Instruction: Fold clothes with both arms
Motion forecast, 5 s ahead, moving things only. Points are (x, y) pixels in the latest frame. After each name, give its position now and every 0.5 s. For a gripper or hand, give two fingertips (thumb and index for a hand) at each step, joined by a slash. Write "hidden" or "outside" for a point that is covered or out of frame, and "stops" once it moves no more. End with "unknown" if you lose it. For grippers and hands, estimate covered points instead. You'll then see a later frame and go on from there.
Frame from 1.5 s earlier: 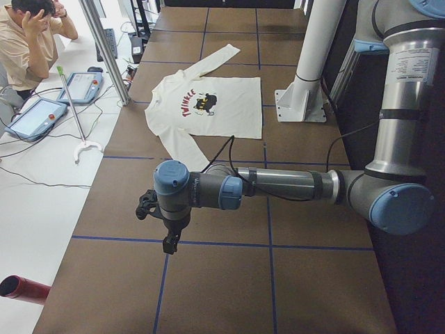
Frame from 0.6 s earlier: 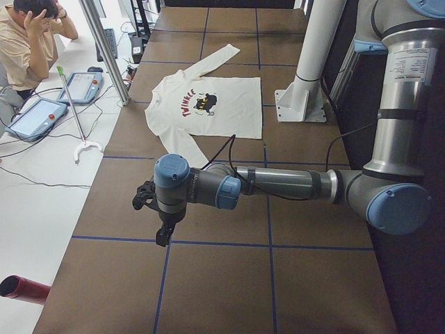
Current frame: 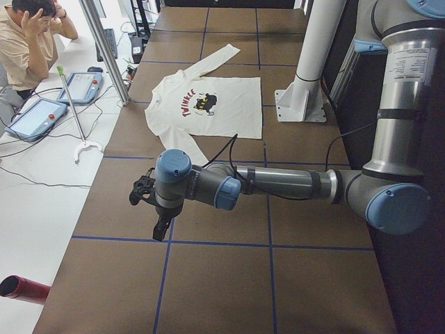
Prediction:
hand on the right: (54, 14)/(54, 3) (54, 16)/(55, 6) (55, 18)/(57, 9) (56, 18)/(57, 10) (56, 19)/(58, 11) (56, 19)/(58, 11) (56, 18)/(58, 10) (56, 18)/(58, 9) (56, 17)/(58, 9) (55, 17)/(57, 9) (53, 13)/(55, 5)
robot's right gripper: (215, 6)/(213, 0) (216, 24)/(215, 20) (225, 41)/(225, 37) (227, 45)/(227, 42) (227, 45)/(227, 44) (228, 46)/(228, 45) (228, 46)/(228, 44) (228, 46)/(228, 44) (229, 46)/(228, 45) (227, 45)/(227, 45) (218, 37)/(218, 37)

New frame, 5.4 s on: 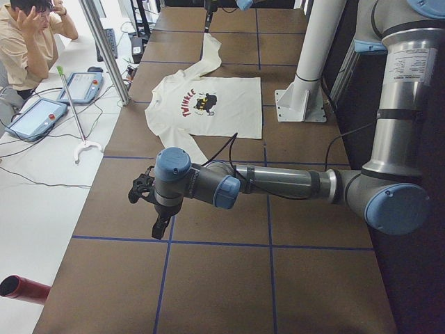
robot's left gripper: (160, 235)/(172, 211) (160, 235)/(171, 212) (160, 235)/(172, 212) (160, 235)/(171, 212) (158, 232)/(170, 209) (133, 201)/(152, 183) (155, 180)/(172, 166) (187, 186)/(203, 174) (210, 192)/(225, 182) (217, 194)/(232, 184) (220, 193)/(231, 187)
robot's right gripper: (202, 31)/(202, 31) (181, 28)/(181, 28) (182, 71)/(182, 71) (176, 93)/(177, 93) (172, 98)/(176, 92) (166, 81)/(174, 73) (171, 51)/(174, 42) (182, 28)/(181, 21) (192, 22)/(190, 14) (195, 21)/(192, 14) (196, 21)/(194, 13)

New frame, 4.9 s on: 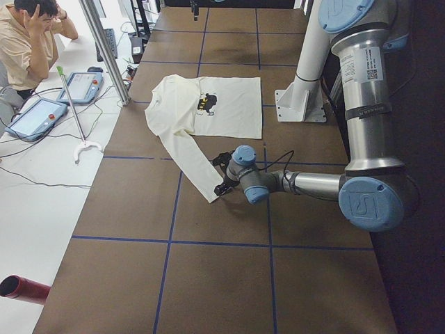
cream long-sleeve printed shirt: (198, 118) (198, 118) (198, 116) (199, 113) (201, 109) (203, 107) stops
hand on the left: (25, 11)/(38, 6) (28, 11)/(40, 6) (30, 12)/(42, 7) (33, 12)/(45, 8) (36, 12)/(49, 10) (35, 13)/(48, 10) (33, 13)/(46, 10) (31, 13)/(45, 9) (29, 13)/(43, 8) (29, 13)/(42, 8) (36, 14)/(48, 10)
robot's left gripper: (219, 194)/(232, 186) (224, 188)/(226, 186) (216, 176)/(216, 175) (184, 141)/(184, 141) (174, 87)/(174, 87) (185, 66)/(185, 66) (195, 72)/(195, 72) (198, 68)/(198, 68) (195, 66)/(200, 57) (179, 77)/(188, 67) (154, 103)/(169, 96)
robot's right gripper: (196, 21)/(194, 13) (196, 20)/(194, 13) (198, 21)/(195, 13) (199, 22)/(197, 14) (199, 21)/(197, 14) (199, 21)/(197, 14) (199, 21)/(197, 14) (199, 21)/(197, 14) (197, 22)/(195, 14) (193, 30)/(190, 22) (192, 48)/(191, 39)

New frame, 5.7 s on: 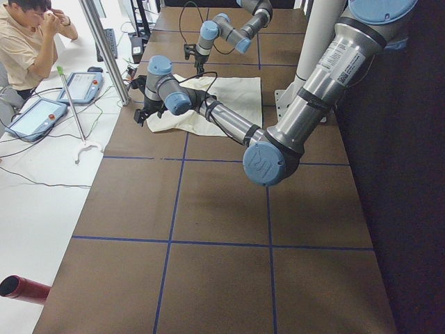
hand on the left: (47, 15)/(56, 14) (46, 17)/(54, 14) (46, 18)/(54, 15) (47, 18)/(54, 16) (46, 18)/(54, 15) (46, 18)/(53, 15) (43, 16)/(50, 13) (37, 14)/(44, 11) (37, 14)/(43, 12) stops
robot's left gripper: (141, 125)/(158, 118) (142, 129)/(159, 121) (143, 130)/(160, 122) (143, 131)/(160, 123) (144, 131)/(160, 123) (144, 130)/(160, 122) (144, 129)/(160, 121) (147, 127)/(162, 117) (181, 119)/(191, 106) (218, 114)/(221, 99) (246, 122)/(245, 108)
robot's right gripper: (197, 78)/(196, 68) (196, 85)/(194, 75) (194, 89)/(193, 79) (196, 91)/(195, 80) (196, 89)/(194, 80) (193, 84)/(192, 79) (190, 74)/(188, 69) (187, 72)/(183, 60) (203, 64)/(202, 55) (228, 63)/(230, 58) (242, 69)/(245, 66)

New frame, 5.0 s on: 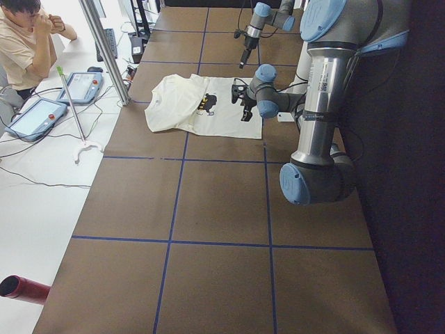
hand on the left: (38, 17)/(44, 15) (35, 15)/(40, 11) (33, 13)/(37, 8) (31, 11)/(34, 4) stops
hand on the right: (47, 21)/(47, 15) (45, 19)/(44, 12) (43, 17)/(41, 9) (40, 15)/(38, 6) stops
robot's left gripper: (246, 122)/(245, 108) (251, 131)/(250, 123) (253, 138)/(252, 130) (257, 139)/(256, 131) (257, 139)/(256, 132) (258, 139)/(257, 133) (258, 138)/(258, 134) (259, 135)/(259, 135) (259, 131)/(259, 130) (259, 127)/(259, 127) (259, 127)/(259, 127)
robot's right gripper: (242, 69)/(245, 66) (243, 70)/(246, 66) (243, 70)/(246, 66) (243, 70)/(246, 66) (243, 70)/(246, 67) (243, 70)/(246, 67) (243, 70)/(246, 67) (242, 71)/(246, 67) (246, 74)/(250, 70) (253, 78)/(257, 73) (255, 80)/(259, 75)

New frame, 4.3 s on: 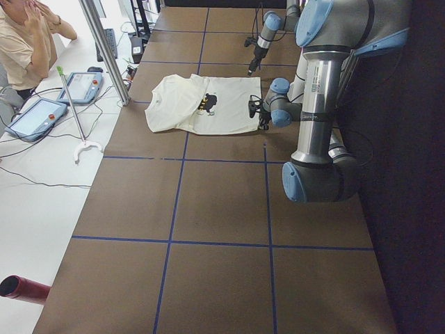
cream long-sleeve printed shirt: (204, 104) (204, 104) (204, 104) (205, 103) (211, 100) (214, 97) (213, 100) (211, 102) (210, 103) stops
hand on the left: (27, 12)/(26, 3) (29, 13)/(29, 4) (31, 13)/(32, 5) (32, 14)/(34, 5) (32, 14)/(35, 5) (34, 14)/(37, 5) (38, 14)/(42, 6) (43, 14)/(47, 7) (42, 14)/(47, 6) (37, 13)/(42, 5) (33, 13)/(38, 4)
hand on the right: (37, 13)/(32, 2) (38, 14)/(34, 4) (40, 15)/(37, 6) (41, 16)/(39, 7) (42, 16)/(40, 7) (43, 16)/(42, 7) (47, 16)/(46, 8) (51, 17)/(51, 9) (51, 16)/(51, 8) (47, 14)/(47, 6) (44, 13)/(44, 4)
robot's left gripper: (259, 128)/(259, 128) (259, 127)/(259, 127) (259, 127)/(259, 127) (259, 127)/(259, 127) (261, 118)/(261, 117) (270, 86)/(270, 86) (256, 83)/(256, 83) (221, 93)/(222, 92) (199, 104)/(199, 103) (189, 119)/(189, 119) (186, 125)/(186, 124)
robot's right gripper: (251, 77)/(255, 72) (255, 79)/(258, 74) (256, 80)/(258, 76) (256, 79)/(257, 78) (256, 71)/(256, 71) (265, 42)/(266, 42) (258, 40)/(258, 40) (230, 47)/(230, 47) (210, 54)/(210, 54) (203, 63)/(203, 63) (202, 69)/(202, 69)

